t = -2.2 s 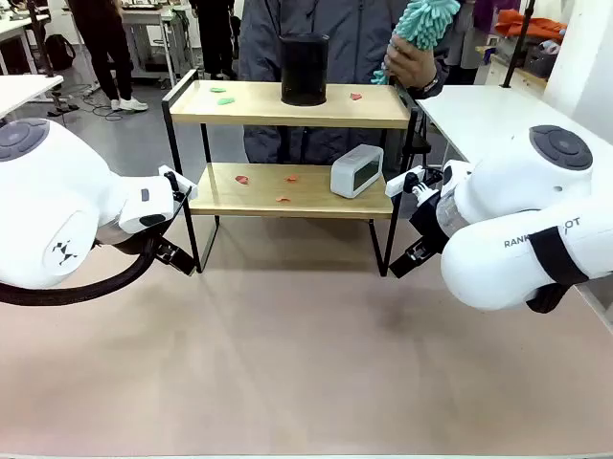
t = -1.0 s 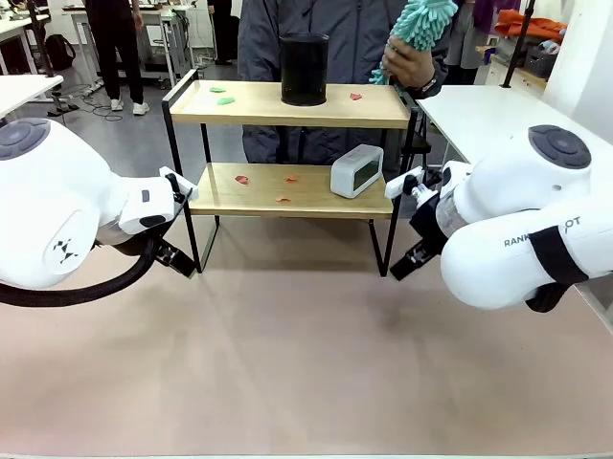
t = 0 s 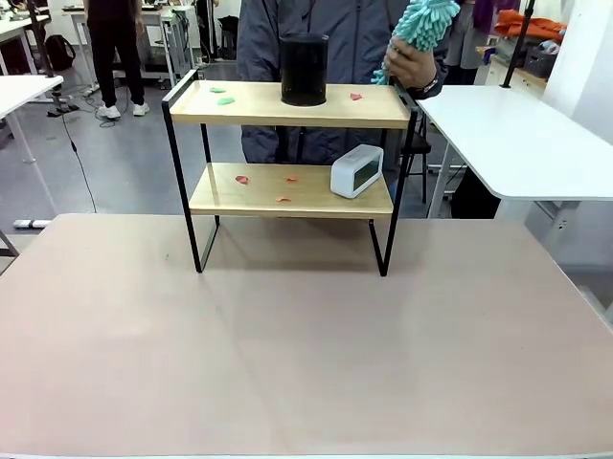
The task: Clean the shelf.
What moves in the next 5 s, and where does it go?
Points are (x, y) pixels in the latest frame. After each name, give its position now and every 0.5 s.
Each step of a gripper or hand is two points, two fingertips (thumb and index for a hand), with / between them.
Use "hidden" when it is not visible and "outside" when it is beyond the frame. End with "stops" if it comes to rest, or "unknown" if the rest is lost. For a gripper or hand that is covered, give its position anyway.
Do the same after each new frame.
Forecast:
turquoise microfiber duster: (428, 18) (446, 53) (463, 89) (473, 111) (472, 112) (470, 114) stops
human hand: (421, 41)/(394, 39) (426, 66)/(412, 73) (430, 92)/(431, 108) (433, 108)/(443, 129) (433, 109)/(444, 130) stops
robot's right gripper: outside outside outside outside outside (592, 155)/(596, 93) (556, 144)/(550, 83) (496, 145)/(483, 93) (499, 153)/(487, 100) (482, 137)/(477, 116) (480, 125)/(479, 123)

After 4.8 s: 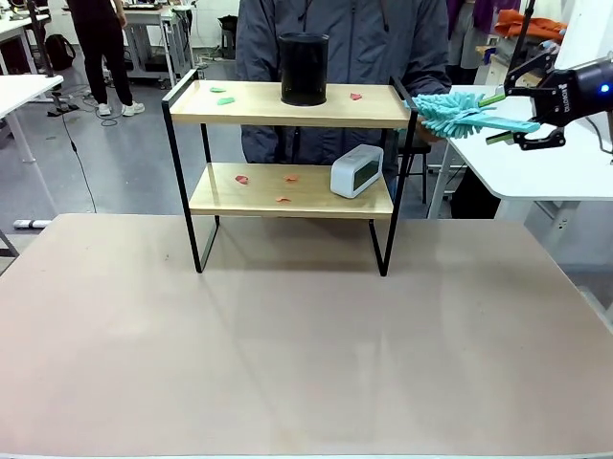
turquoise microfiber duster: (466, 116) (466, 117) (470, 117) (504, 112) (545, 188) (570, 236) (570, 239) (570, 243) (570, 243) (570, 243) (570, 117)
black mesh pen holder: (304, 69) (304, 69) (304, 69) (304, 69) (304, 69) (304, 69) (304, 69) (304, 69) (315, 14) (312, 4) (306, 12)
human hand: (432, 113)/(444, 133) (435, 119)/(440, 137) (452, 150)/(424, 163) (467, 175)/(436, 194) outside outside outside (285, 21)/(342, 2) (308, 11)/(330, 1) (305, 5)/(318, 0) (297, 10)/(312, 1)
robot's right gripper: (486, 139)/(479, 107) (480, 129)/(478, 121) (480, 127)/(479, 120) (548, 98)/(548, 89) outside outside outside outside outside outside outside

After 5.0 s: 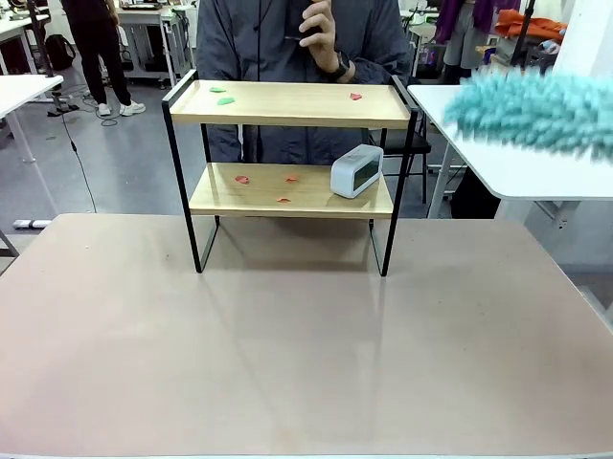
turquoise microfiber duster: (570, 117) (534, 84) (498, 50) (467, 39) (444, 59) (421, 80) (380, 90) (335, 91) (301, 92) (275, 96) (266, 97)
black mesh pen holder: (306, 12) (321, 9) (335, 6) (343, 4) (344, 3) (345, 3) (351, 3) (354, 3) (352, 3) (351, 3) hidden
thin green paper scrap: (217, 90) (217, 90) (217, 90) (217, 90) (217, 90) (217, 90) (217, 90) (217, 90) (217, 90) (187, 112) (164, 195)
green paper scrap: (225, 100) (225, 100) (225, 100) (225, 100) (225, 100) (225, 100) (225, 100) (225, 100) (225, 100) (202, 107) (182, 188)
red paper scrap: (355, 97) (355, 97) (355, 97) (355, 97) (354, 97) (354, 97) (323, 98) (276, 100) (241, 104) (209, 122) (210, 198)
human hand: (297, 10)/(312, 1) (311, 8)/(323, 3) (325, 6)/(334, 5) (334, 5)/(340, 5) (334, 4)/(341, 5) (335, 4)/(341, 4) (341, 4)/(346, 4) (344, 4)/(349, 4) (343, 4)/(347, 5) outside outside
robot's right gripper: outside outside (600, 65)/(597, 59) (482, 61)/(476, 57) (455, 106)/(449, 103) (446, 117)/(439, 114) (412, 127)/(405, 125) (364, 130)/(357, 128) (335, 128)/(328, 127) (315, 132)/(309, 131) (318, 127)/(313, 125)

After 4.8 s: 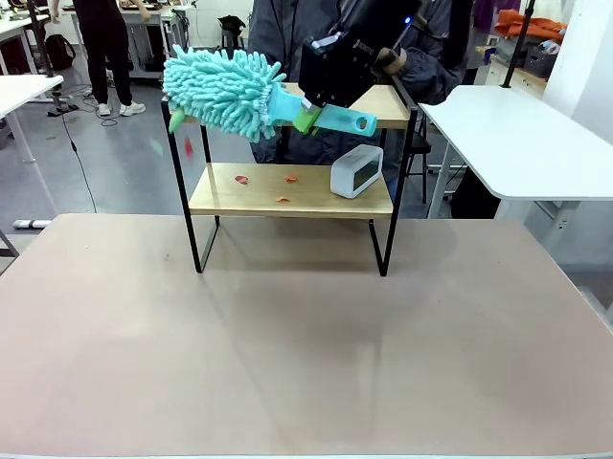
turquoise microfiber duster: (259, 99) (278, 96) (319, 60) (527, 21) (575, 117) (573, 134) (571, 151) (570, 161) (570, 161) (563, 191) (554, 229)
black mesh pen holder: hidden (353, 3) (354, 3) (355, 4) (354, 3) (334, 28) (314, 52) (302, 67) stops
white digital clock: (356, 171) (356, 171) (356, 171) (356, 171) (356, 171) (356, 171) (356, 171) (348, 144) (328, 77) (316, 38) (306, 8)
thin green paper scrap: (156, 146) (176, 268) stops
green paper scrap: (176, 120) (191, 290) stops
red paper scrap: (188, 146) (242, 275) stops
human hand: outside (344, 4)/(349, 6) (345, 4)/(350, 6) (346, 4)/(351, 7) (345, 3)/(351, 2) (332, 52)/(345, 53) (319, 101)/(339, 103) (315, 115)/(334, 114) (324, 73)/(332, 65) (314, 37)/(318, 33) (299, 3)/(302, 6)
robot's right gripper: (306, 131)/(300, 129) (338, 121)/(333, 119) (379, 90)/(375, 86) outside outside outside outside outside outside outside outside

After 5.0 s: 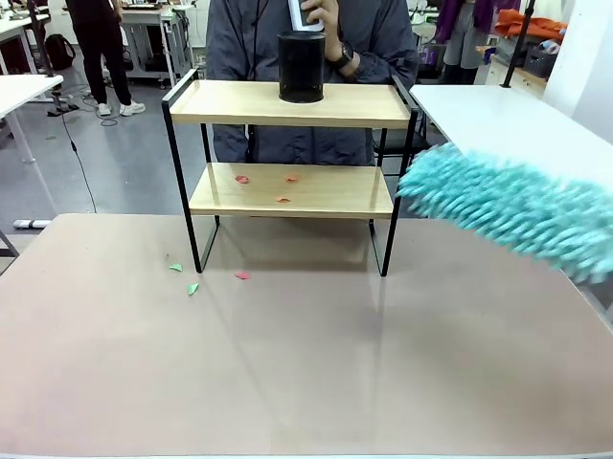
turquoise microfiber duster: (554, 229) (471, 225) (471, 226) (423, 206) (381, 193) (353, 189) (330, 186) (303, 190) (275, 195) (267, 200) (286, 207)
white digital clock: (306, 8) (306, 7) (318, 6) (340, 4) (353, 3) (354, 3) (353, 3) (352, 3) stops
red paper scrap: (241, 180) (241, 180) (241, 180) (241, 180) (241, 180) (241, 180) (238, 180) (230, 182) (221, 184) (216, 188) (215, 196)
orange paper scrap: (291, 179) (291, 179) (291, 179) (291, 179) (291, 179) (291, 179) (281, 180) (257, 184) (233, 188) (214, 193) (204, 199)
orange paper scrap: (283, 200) (283, 200) (283, 200) (283, 200) (283, 200) (283, 200) (275, 201) (258, 204) (240, 207) (233, 220) (243, 245)
human hand: (299, 3)/(302, 6) (300, 3)/(304, 3) (310, 3)/(313, 1) (334, 2)/(338, 3) (348, 2)/(353, 3) (349, 2)/(354, 4) (348, 2)/(353, 5) (347, 2)/(352, 5) stops
robot's right gripper: outside (524, 278)/(521, 277) (527, 279)/(524, 278) (470, 255)/(465, 254) (409, 244)/(403, 243) (372, 232)/(366, 231) (352, 226)/(346, 224) (332, 229)/(326, 228) (299, 238)/(293, 237) (279, 249)/(273, 249) (318, 256)/(314, 255)

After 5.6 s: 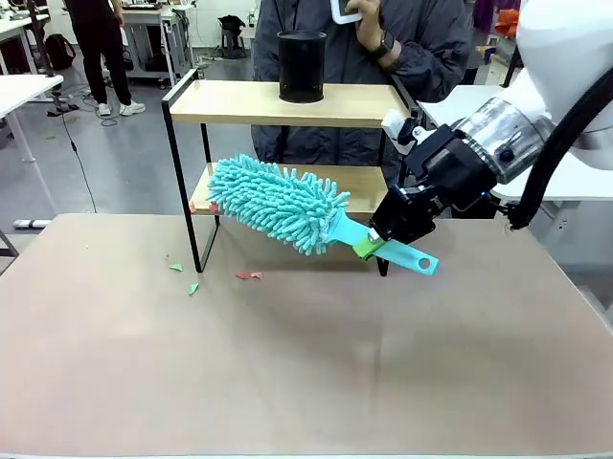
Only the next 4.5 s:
turquoise microfiber duster: (310, 215) (318, 208) (458, 231) (515, 246) (533, 245) (476, 228) (387, 221) (332, 210) (296, 199) (273, 204)
white digital clock: (346, 4) (344, 4) (343, 4) (342, 4) (336, 20) (329, 37) (330, 29) stops
human hand: (341, 2)/(346, 6) (339, 2)/(344, 7) (337, 2)/(342, 3) (336, 3)/(341, 2) (329, 14)/(336, 10) (322, 28)/(331, 18) (322, 19)/(334, 6) stops
robot's right gripper: (360, 258)/(356, 256) (368, 252)/(365, 249) (547, 275)/(547, 270) outside outside (553, 279)/(554, 276) (442, 269)/(439, 267) (374, 254)/(370, 253) (327, 239)/(323, 238) (311, 246)/(306, 245)

